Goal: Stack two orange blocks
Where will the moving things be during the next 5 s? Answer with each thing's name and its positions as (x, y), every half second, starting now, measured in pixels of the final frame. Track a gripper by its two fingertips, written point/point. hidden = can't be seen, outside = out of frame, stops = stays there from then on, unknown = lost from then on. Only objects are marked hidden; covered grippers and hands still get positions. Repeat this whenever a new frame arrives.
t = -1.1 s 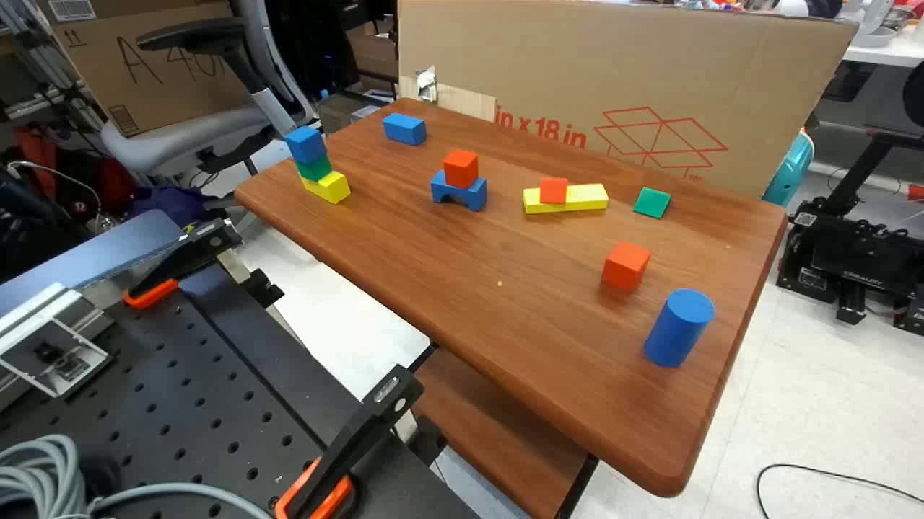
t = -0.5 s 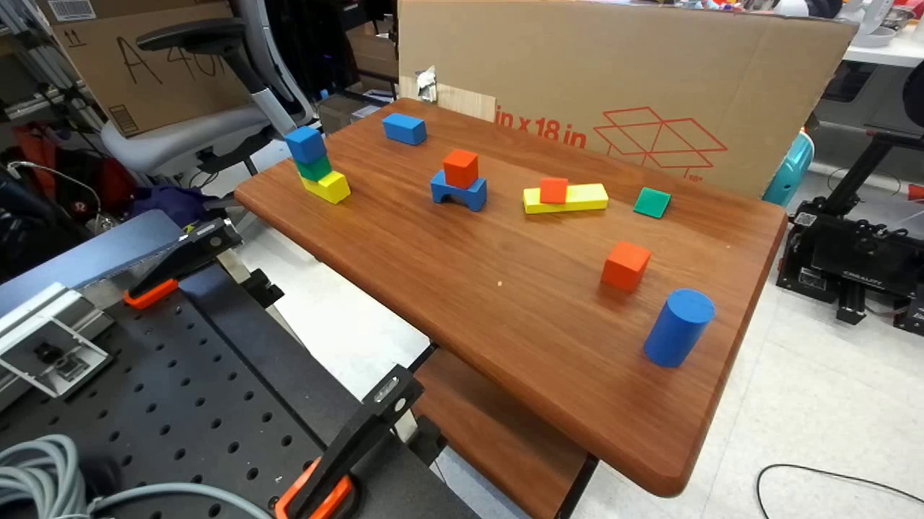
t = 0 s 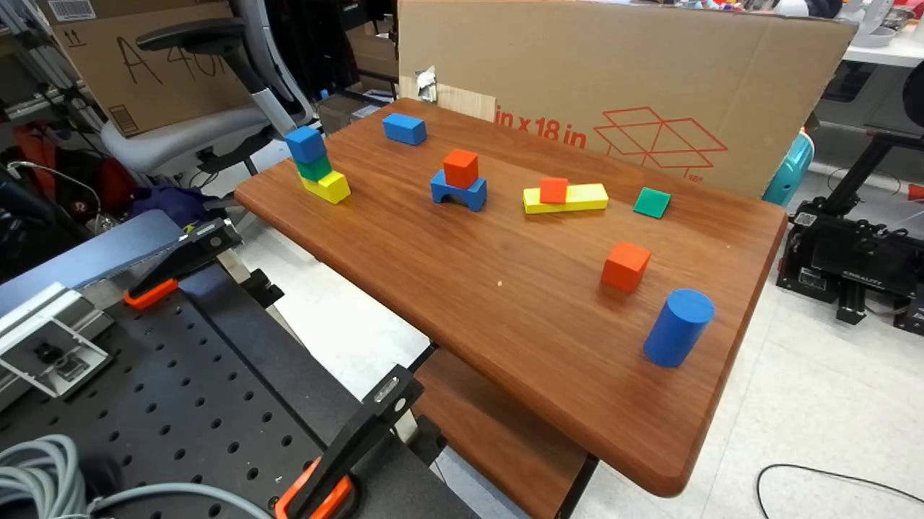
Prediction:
gripper: outside outside outside (580, 14)/outside (615, 95)/(510, 78) (611, 131)/(517, 126) (591, 147)/(508, 142) (588, 170)/(507, 162) (589, 182)/(511, 173) (587, 192)/(516, 183) (569, 195)/(540, 192)

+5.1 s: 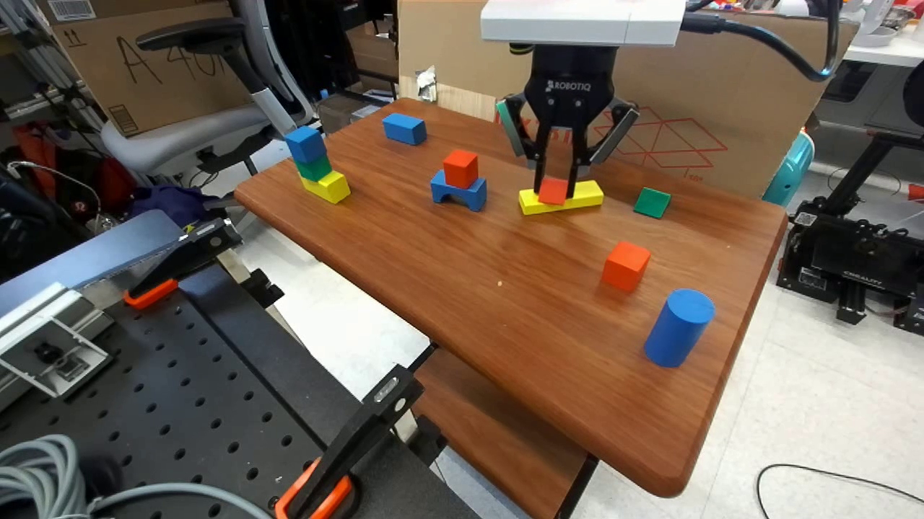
flat orange block: (553, 190) (560, 188) (583, 194) (612, 214) (621, 236) (622, 245) stops
gripper: (569, 195)/(541, 192) (575, 192)/(548, 189) (592, 171)/(558, 166) (639, 223)/(598, 214) (645, 243)/(604, 232) (645, 250)/(605, 240) (644, 256)/(606, 246) (640, 256)/(603, 247) (642, 251)/(606, 242) (646, 254)/(609, 245) (657, 259)/(608, 246)

